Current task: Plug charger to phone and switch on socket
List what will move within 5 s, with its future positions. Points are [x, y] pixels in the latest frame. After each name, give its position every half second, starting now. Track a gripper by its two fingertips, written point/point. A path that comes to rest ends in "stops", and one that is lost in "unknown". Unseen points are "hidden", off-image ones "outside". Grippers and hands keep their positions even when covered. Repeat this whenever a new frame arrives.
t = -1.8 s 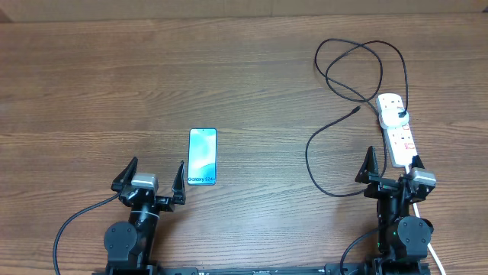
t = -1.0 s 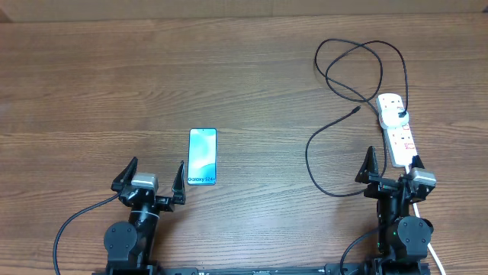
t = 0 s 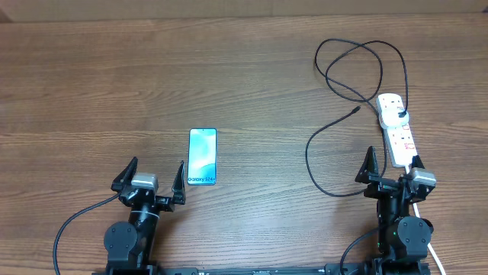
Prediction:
robot's left gripper: [135, 159]/[177, 163] [135, 159]/[177, 163] [135, 159]/[177, 163] [135, 159]/[177, 163] [150, 161]/[189, 170] [144, 170]/[186, 178] [129, 153]/[173, 148] [160, 127]/[207, 127] [184, 127]/[226, 129] [181, 141]/[220, 143] [174, 134]/[212, 129]

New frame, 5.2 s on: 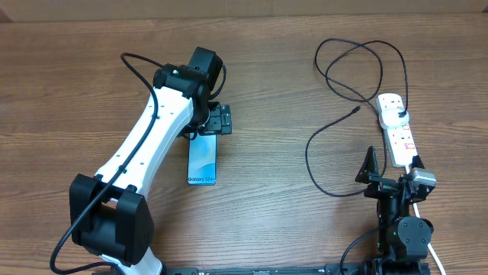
robot's left gripper: [183, 132]/[221, 128] [180, 154]/[216, 152] [181, 153]/[217, 154] [182, 153]/[217, 154] [180, 150]/[215, 149] [180, 156]/[214, 154] [183, 156]/[217, 156] [184, 156]/[217, 156] [186, 156]/[220, 156] stops

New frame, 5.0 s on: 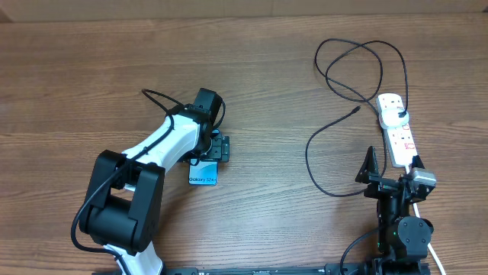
blue-screen smartphone: [204, 157] [207, 157] [207, 157] [207, 157] [207, 155] [207, 155] [207, 155] [210, 156] [212, 157] [217, 158] [233, 159]
robot's left gripper: [188, 157]/[219, 156] [191, 156]/[217, 156] [189, 156]/[218, 156] [192, 156]/[215, 155] [187, 156]/[220, 152] [191, 156]/[217, 153] [193, 155]/[215, 153] [194, 154]/[216, 153] [195, 155]/[217, 154] [204, 155]/[225, 154] [219, 158]/[239, 156]

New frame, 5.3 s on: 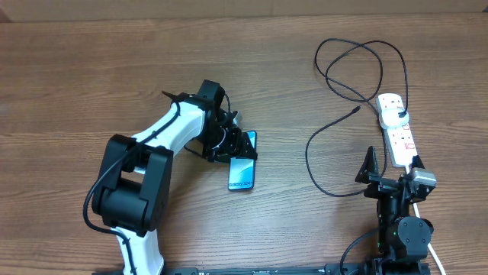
blue-screen smartphone: [243, 160] [263, 152] [276, 143] [280, 137] [281, 132] [283, 127] stops
robot's left gripper: [231, 159]/[250, 156] [255, 152]/[269, 147] [272, 144]/[280, 137] [276, 138]/[283, 127] [278, 133]/[285, 118] stops

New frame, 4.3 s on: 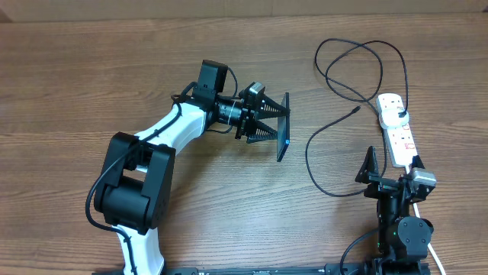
blue-screen smartphone: [284, 127] [284, 127] [284, 127] [284, 126] [284, 122] [286, 116] stops
robot's left gripper: [279, 134]/[285, 118] [279, 134]/[285, 118] [279, 134]/[285, 118] [279, 134]/[285, 118] [278, 130]/[285, 115] [279, 121]/[287, 110] [284, 117]/[289, 109] [284, 118]/[288, 110] [284, 119]/[288, 110] stops
robot's right gripper: [373, 149]/[414, 157] [373, 149]/[414, 157] [373, 149]/[414, 157] [373, 149]/[414, 157] [373, 149]/[414, 157] [373, 149]/[414, 157] [373, 149]/[414, 157] [373, 149]/[414, 157] [373, 149]/[414, 157] [356, 152]/[395, 152] [320, 174]/[337, 164]

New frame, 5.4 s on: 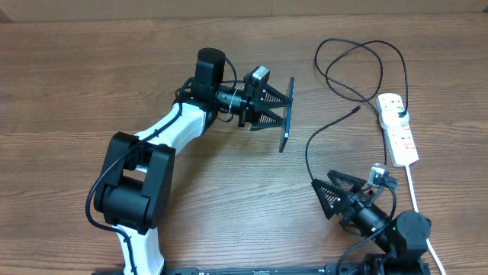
robot's right gripper: [315, 181]/[329, 173] [340, 184]/[368, 182] [345, 179]/[376, 183] [357, 170]/[392, 168] [337, 136]/[371, 137] [278, 161]/[320, 151] [264, 140]/[308, 137] [269, 131]/[303, 133] [276, 131]/[296, 132] [277, 134]/[288, 134] [285, 131]/[286, 132]

